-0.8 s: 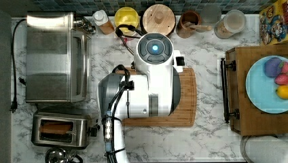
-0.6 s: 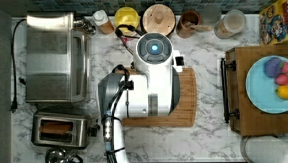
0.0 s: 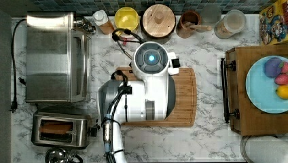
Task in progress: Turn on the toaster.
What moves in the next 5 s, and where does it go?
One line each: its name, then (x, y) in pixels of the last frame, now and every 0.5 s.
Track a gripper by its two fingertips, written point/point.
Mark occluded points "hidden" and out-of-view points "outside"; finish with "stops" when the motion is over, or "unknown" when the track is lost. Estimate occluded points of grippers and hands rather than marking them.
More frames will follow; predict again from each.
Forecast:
gripper: (148, 77)/(144, 74) (128, 98)/(124, 97) (105, 116)/(101, 115) (101, 125)/(97, 125) (103, 132)/(99, 132) (99, 129)/(94, 130) (99, 135)/(95, 135) (99, 133)/(95, 134) (98, 132)/(95, 132) (100, 129)/(96, 129) (101, 129)/(98, 128)

